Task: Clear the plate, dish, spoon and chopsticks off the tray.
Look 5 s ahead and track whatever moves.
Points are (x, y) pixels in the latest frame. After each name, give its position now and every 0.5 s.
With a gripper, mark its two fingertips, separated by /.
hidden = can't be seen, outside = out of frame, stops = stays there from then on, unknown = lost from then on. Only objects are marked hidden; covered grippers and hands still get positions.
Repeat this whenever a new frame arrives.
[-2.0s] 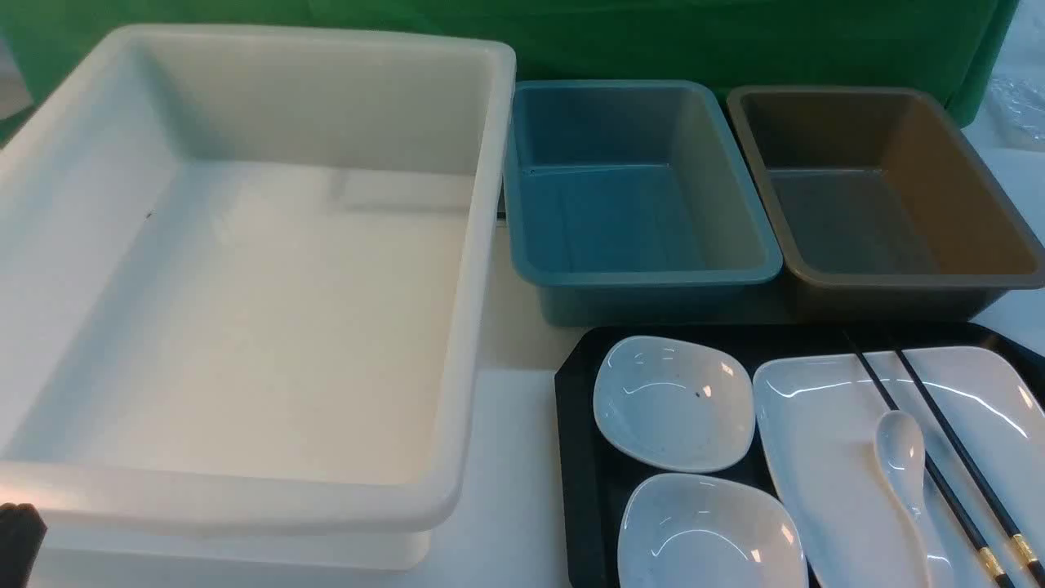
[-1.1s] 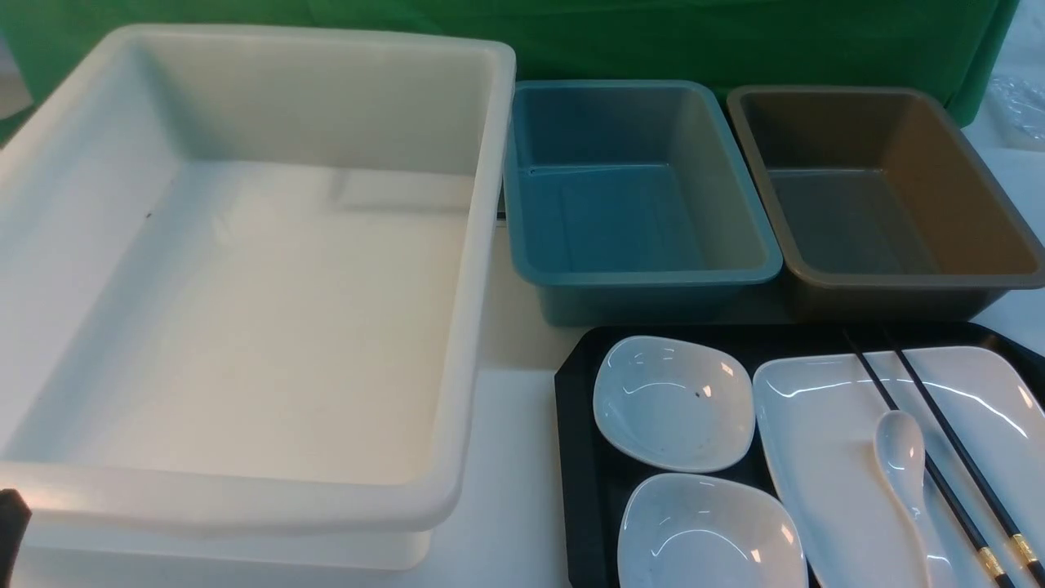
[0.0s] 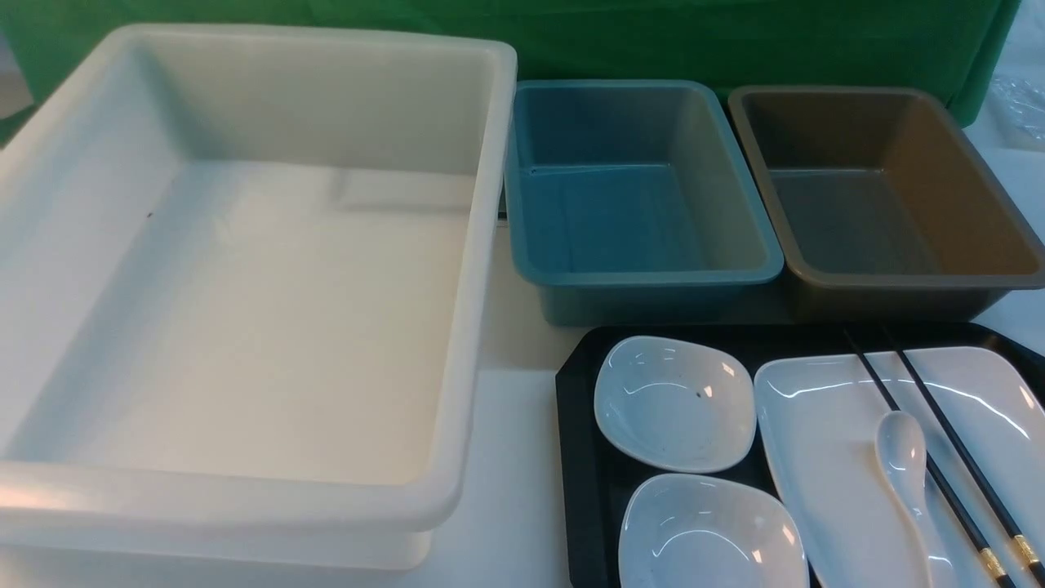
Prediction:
black chopstick with gold band: (929, 464) (929, 464) (929, 464) (931, 464) (933, 464) (940, 464) (971, 465) (999, 397) (1005, 191) (938, 97) (893, 134)
black chopstick with gold band: (967, 461) (967, 461) (967, 461) (967, 461) (967, 461) (969, 461) (984, 463) (1005, 395) (1013, 191) (946, 96) (900, 132)
robot's left gripper: outside (151, 311)/(151, 311) (387, 315)/(387, 315) (502, 447)/(502, 447) (500, 446)/(500, 446) (501, 444)/(501, 444) (503, 441)/(504, 441) (540, 380)/(541, 380) (649, 70)/(649, 70) (670, 240)/(670, 241) (705, 255)/(705, 255)
robot's right gripper: outside outside outside (969, 504)/outside (959, 506)/(1038, 494) (949, 512)/(1021, 501) (983, 519)/(1004, 517) (1014, 519)/(1038, 519) (1007, 191)/(1031, 192) (910, 137)/(929, 139) (868, 162)/(885, 164)

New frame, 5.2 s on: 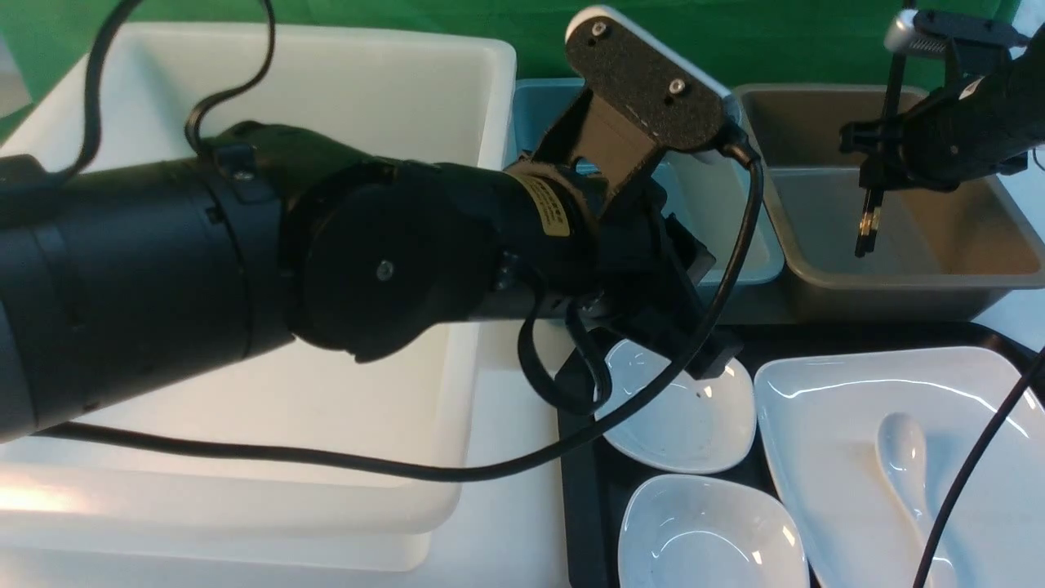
black chopstick with gold band: (882, 150) (852, 182) (823, 214) (805, 234) stops
black chopstick with gold band: (888, 149) (869, 182) (851, 215) (839, 235) stops
white ceramic spoon: (913, 490) (913, 490) (913, 490) (913, 490) (912, 491) (911, 406) (753, 173) (614, 182) hidden hidden (669, 229)
robot's left gripper: (702, 263)/(702, 263) (696, 277)/(696, 277) (676, 314)/(676, 314) (627, 379)/(627, 379) (637, 453)/(637, 453) (613, 403)/(613, 403) (485, 140)/(485, 140) (477, 171)/(477, 171) (543, 194)/(543, 194) (686, 492)/(686, 493) (643, 484)/(683, 531)
robot's right gripper: (862, 180)/(878, 182) (847, 218)/(895, 223) (986, 267)/(996, 268) (903, 530)/(961, 528) (903, 555)/(954, 554) (914, 487)/(939, 487) (740, 158)/(760, 156) (623, 157)/(670, 158) (860, 15)/(864, 14) (1025, 380)/(1030, 378) outside

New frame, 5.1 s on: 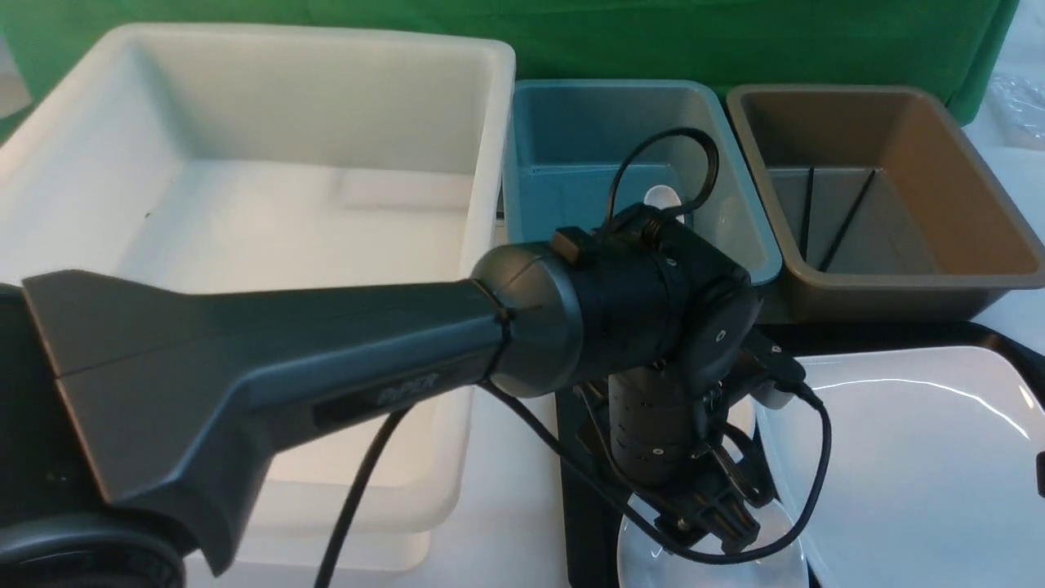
small white dish: (712, 546) (712, 546) (712, 532) (718, 498) (482, 209) (296, 279) (306, 380) (313, 399) (307, 402) (307, 402) hidden
robot's left gripper: (635, 480)/(681, 531) (643, 486)/(691, 533) (648, 506)/(670, 524) (679, 413)/(683, 416) (439, 103)/(444, 105) (175, 244)/(178, 246) (283, 332)/(286, 334) (224, 296)/(259, 317) (536, 178)/(538, 179) (717, 437)/(721, 445) (692, 428)/(708, 488)
robot's right gripper: outside outside outside outside (934, 233)/(936, 231) (526, 262)/(529, 259) (472, 287)/(477, 283) (541, 254)/(547, 248) outside outside outside

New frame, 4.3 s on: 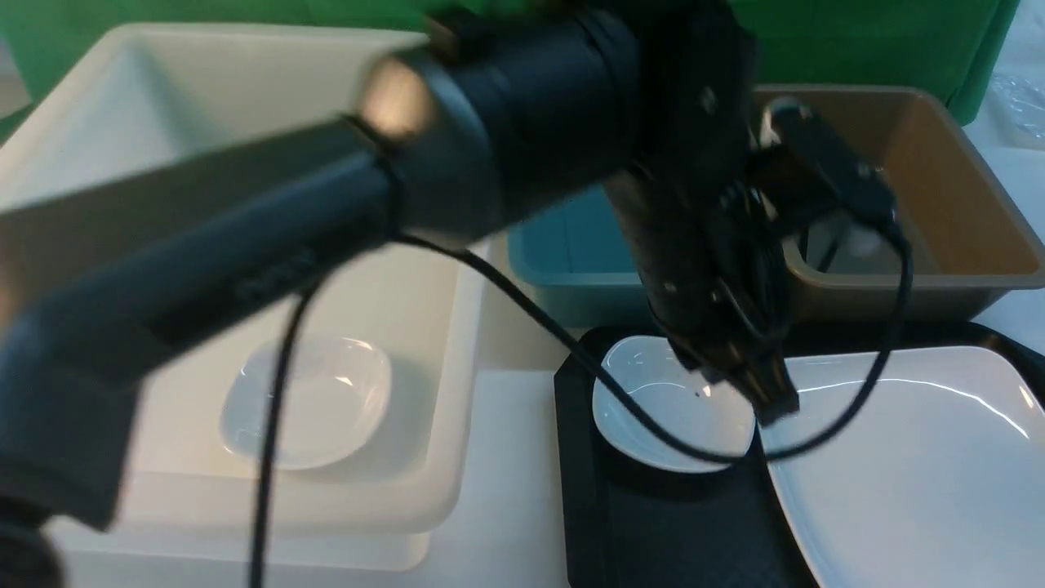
small white dish with dark speck: (674, 403) (671, 394) (669, 384) (671, 341) (668, 171) (305, 91) (313, 335) (305, 389) (307, 399) stops
robot's left gripper: (727, 366)/(727, 367) (688, 435)/(704, 483) (681, 434)/(691, 482) (702, 416)/(703, 419) (721, 164)/(723, 167) (342, 131)/(344, 134) (332, 371)/(333, 374) (323, 391)/(327, 414) (311, 232)/(345, 309) (453, 200)/(457, 202) (738, 254)/(739, 254)
robot's right gripper: outside outside outside outside outside (732, 159)/(735, 158) (520, 241)/(523, 240) (515, 247)/(518, 246) (624, 184)/(627, 183) outside outside

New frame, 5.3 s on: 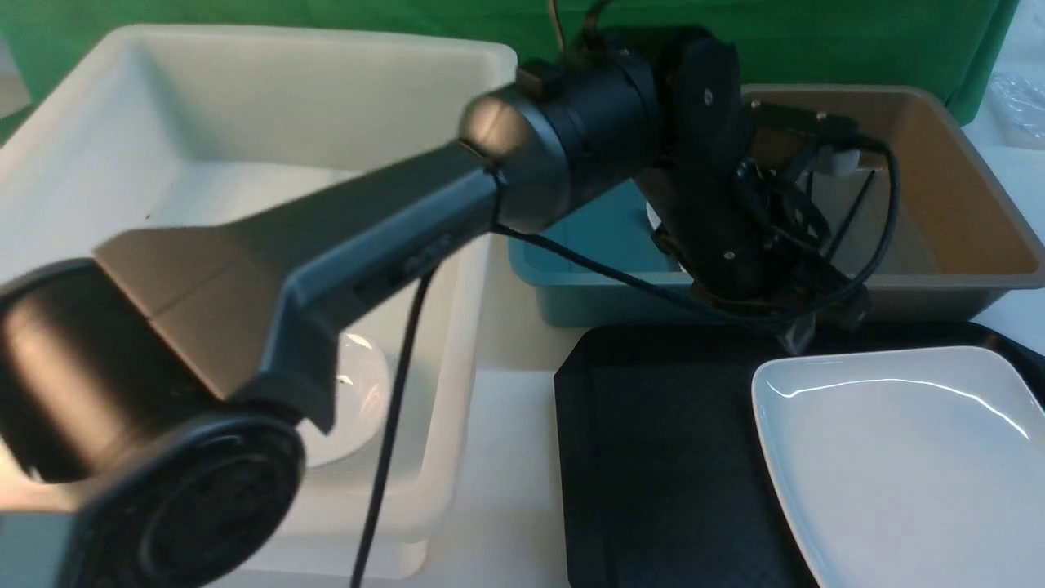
large white square plate: (921, 482) (921, 482) (921, 482) (922, 483) (892, 441) (856, 392) (801, 220) (553, 39) (345, 14) (258, 127) (282, 201)
robot's left gripper: (776, 321)/(804, 333) (744, 356)/(802, 378) (757, 375)/(805, 390) (773, 387)/(792, 393) (791, 303)/(797, 305) (782, 223)/(787, 225) (708, 50)/(713, 51) outside outside (109, 106)/(111, 103) (147, 193)/(149, 190)
robot's right gripper: outside outside outside outside outside outside outside (1001, 10)/(1003, 9) (654, 60)/(656, 59) (539, 34)/(542, 33) (530, 29)/(533, 28)

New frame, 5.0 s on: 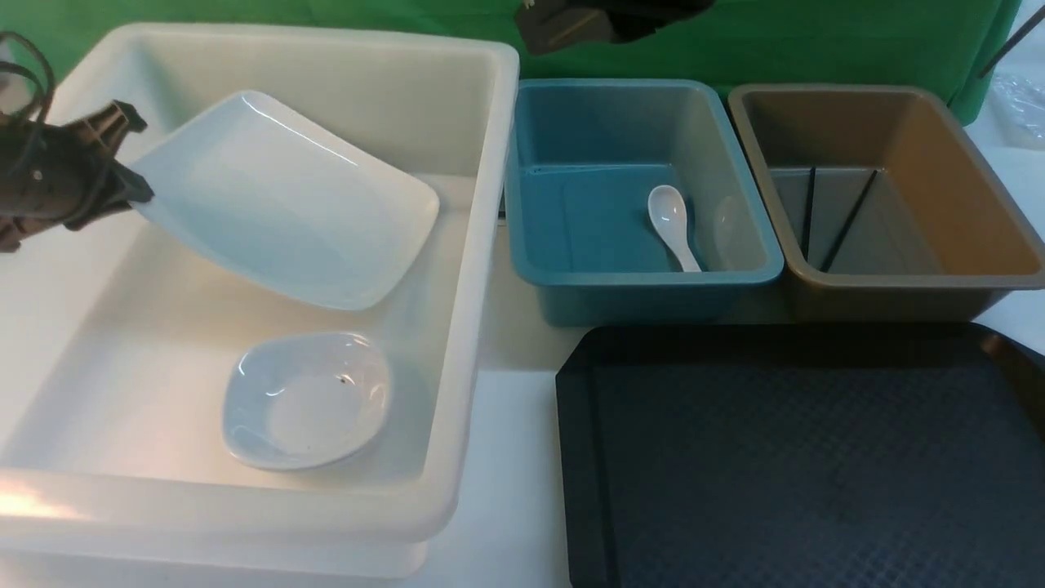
large white square plate: (282, 201) (318, 239) stops
robot's left gripper: (147, 193)/(149, 190) (136, 259)/(172, 234) (189, 155)/(197, 152) (443, 98)/(443, 98) (263, 303)/(263, 304) (242, 500)/(242, 500) (237, 493)/(238, 493) (85, 438)/(85, 438) (29, 519)/(29, 519) (12, 518)/(13, 518) (12, 518)/(13, 518)
robot's right gripper: (530, 29)/(533, 28) (534, 47)/(537, 46) outside outside outside outside outside outside stops

